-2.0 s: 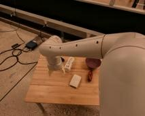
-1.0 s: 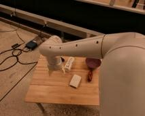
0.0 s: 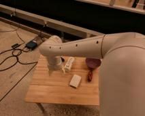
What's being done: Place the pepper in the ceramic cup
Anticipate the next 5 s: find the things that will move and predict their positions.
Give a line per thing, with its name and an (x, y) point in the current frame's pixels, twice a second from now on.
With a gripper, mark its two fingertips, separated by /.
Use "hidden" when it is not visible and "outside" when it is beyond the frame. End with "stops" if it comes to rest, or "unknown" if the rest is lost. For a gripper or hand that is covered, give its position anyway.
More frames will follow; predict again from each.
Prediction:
red pepper: (90, 76) (90, 76) (90, 76) (90, 76) (90, 76) (90, 76) (90, 76) (90, 76) (89, 76) (86, 74) (78, 70)
robot's right gripper: (50, 76)/(64, 75) (51, 76)/(65, 75) (62, 75)/(75, 74) (69, 75)/(81, 76) (76, 75)/(88, 77) (81, 75)/(92, 77) (83, 75)/(95, 77) (84, 75)/(95, 77) (87, 76)/(91, 76) (85, 74)/(86, 74) (77, 69)/(78, 69)

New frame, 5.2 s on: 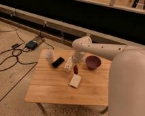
red pepper: (76, 68) (68, 61) (61, 56) (55, 52) (53, 51) (53, 50) (51, 49) (49, 49) (46, 49) stops
robot's right gripper: (73, 67)/(74, 67) (65, 60)/(66, 60) (57, 55)/(58, 55) (51, 52)/(52, 51) (51, 52)/(52, 51) (51, 51)/(51, 50) (49, 50)/(50, 49) (46, 50)/(47, 50) (45, 49)/(45, 49) (44, 49)/(45, 49) (42, 53)/(46, 47)

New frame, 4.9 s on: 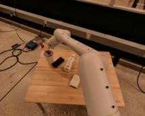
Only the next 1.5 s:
red pepper: (46, 49) (46, 50) (48, 54) (48, 55)
robot's right gripper: (42, 52)/(46, 48) (41, 54)/(48, 47) (42, 54)/(49, 46) (43, 52)/(50, 44)

